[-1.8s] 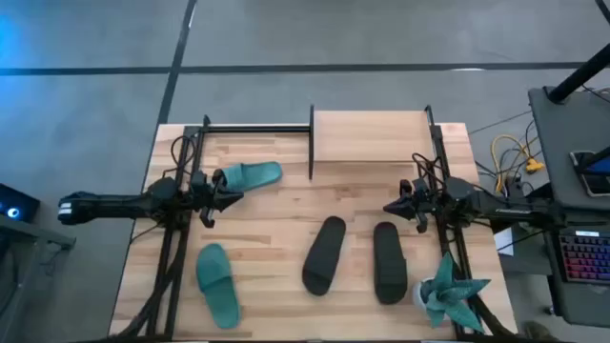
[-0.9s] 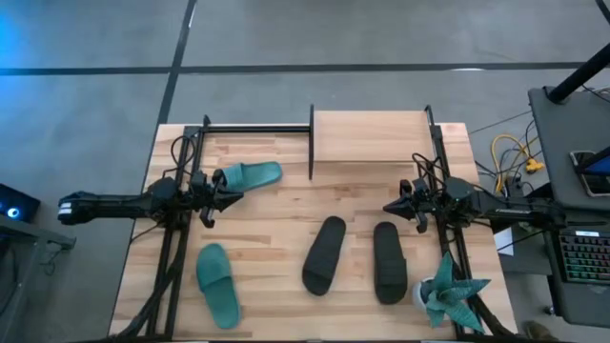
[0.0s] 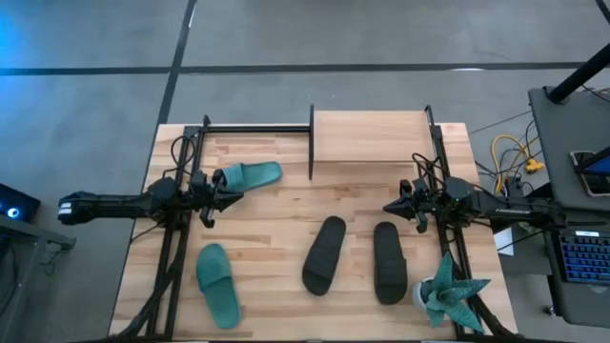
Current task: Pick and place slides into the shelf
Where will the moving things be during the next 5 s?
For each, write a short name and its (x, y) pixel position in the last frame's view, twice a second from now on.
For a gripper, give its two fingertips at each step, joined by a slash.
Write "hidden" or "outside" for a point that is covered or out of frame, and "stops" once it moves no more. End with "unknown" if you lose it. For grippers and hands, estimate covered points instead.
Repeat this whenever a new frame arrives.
black slide sandal: (390, 263) (390, 263) (390, 263) (390, 263) (390, 263) (390, 263) (390, 263) (390, 263) (390, 263) (390, 264) (381, 247)
robot's right gripper: (383, 209)/(383, 209) (382, 202)/(382, 202) (407, 180)/(407, 180) (396, 166)/(396, 166) (366, 195)/(366, 195) (383, 230)/(384, 229) (393, 255)/(395, 247) (387, 266)/(389, 257) (387, 269)/(387, 260) (390, 276)/(390, 269) (383, 265)/(383, 264)

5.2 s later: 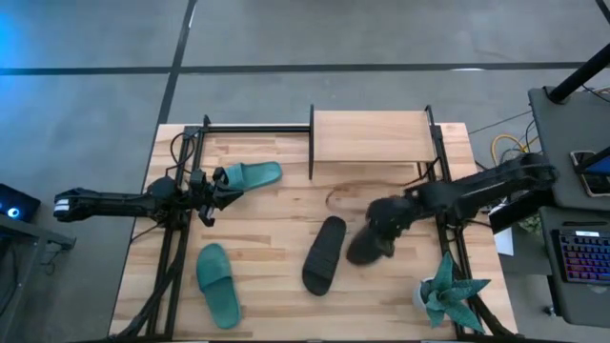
black slide sandal: (375, 235) (392, 173) (389, 137) (369, 124) (368, 128) (370, 131) stops
robot's right gripper: (372, 243)/(372, 243) (396, 151)/(396, 152) (392, 130)/(391, 131) (365, 113)/(365, 114) (365, 113)/(365, 116) (367, 109)/(371, 116) (372, 116)/(378, 123) (373, 136)/(382, 129) (378, 138)/(378, 126) (368, 132)/(366, 123) (378, 120)/(378, 120)

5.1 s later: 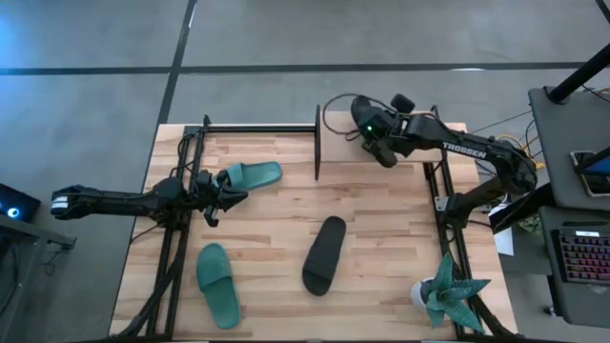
robot's left gripper: (248, 196)/(248, 196) (248, 196)/(248, 196) (248, 196)/(248, 196) (248, 196)/(248, 196) (248, 196)/(248, 196) (250, 197)/(250, 197) (251, 204)/(251, 204) (251, 204)/(251, 204) (254, 202)/(254, 202) (259, 208)/(259, 208) (260, 209)/(260, 209)
robot's right gripper: (379, 119)/(380, 118) (369, 124)/(369, 123) (369, 133)/(375, 127) (374, 143)/(381, 134) (361, 195)/(364, 188) (333, 226)/(336, 220) (329, 245)/(333, 238) (329, 249)/(334, 242) (316, 255)/(321, 247) (322, 257)/(327, 248) (320, 268)/(323, 260)

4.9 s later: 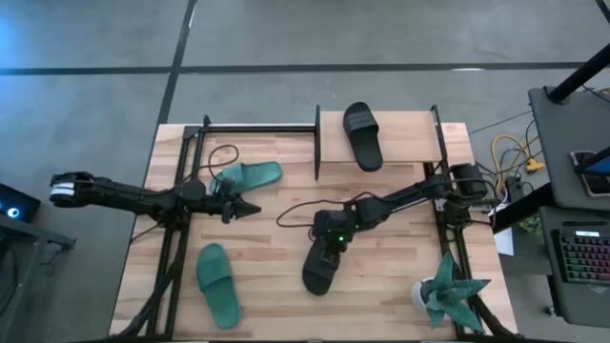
black slide sandal: (323, 255) (324, 258) (321, 226) (322, 219) (324, 220) (326, 221) (324, 222) (321, 222) (320, 222) (332, 204) (358, 162)
robot's right gripper: (321, 267)/(324, 258) (324, 265)/(324, 265) (311, 216)/(311, 216) (319, 216)/(323, 217) (327, 228)/(332, 219) (328, 224)/(324, 212) (326, 222)/(321, 211) (317, 219)/(315, 214) (319, 211)/(319, 210) (332, 216)/(332, 216) (368, 145)/(368, 145)

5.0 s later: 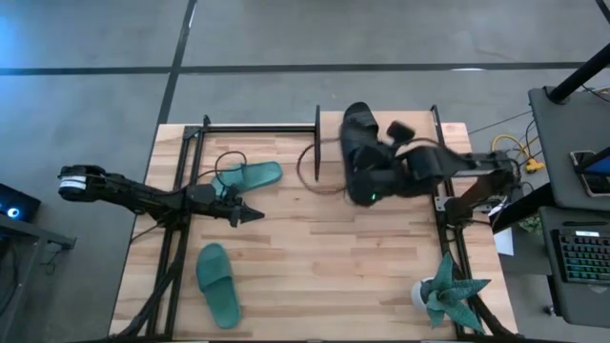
black slide sandal: (358, 162) (396, 128) (396, 133) stops
robot's right gripper: (368, 145)/(368, 145) (402, 113)/(402, 113) (398, 118)/(398, 117) (396, 124)/(396, 124) (402, 130)/(404, 122) (401, 154)/(407, 146) (398, 173)/(398, 173) (395, 175)/(395, 175) (392, 182)/(392, 182) (375, 178)/(375, 178) (363, 183)/(364, 182)

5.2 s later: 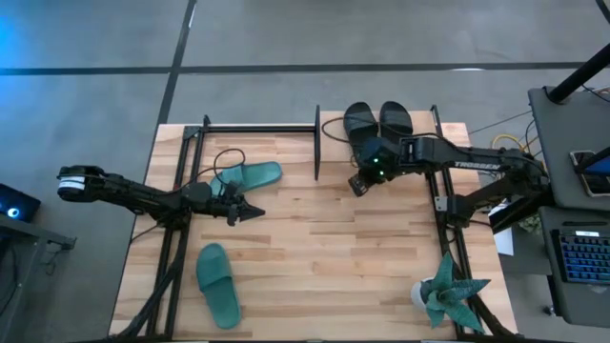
robot's left gripper: (264, 211)/(264, 211) (264, 211)/(264, 211) (264, 210)/(264, 210) (264, 211)/(264, 211) (264, 211)/(264, 211) (264, 211)/(264, 211) (239, 194)/(239, 194) (226, 172)/(226, 172) (274, 201)/(274, 201) (253, 235)/(253, 235) (227, 282)/(227, 282)
robot's right gripper: (356, 178)/(356, 178) (342, 168)/(343, 168) (334, 148)/(335, 148) (339, 146)/(339, 145) (347, 140)/(348, 139) (350, 137)/(350, 137) (315, 166)/(315, 165) (311, 166)/(311, 165) (320, 181)/(321, 180) (326, 178)/(326, 177) (318, 175)/(318, 174)

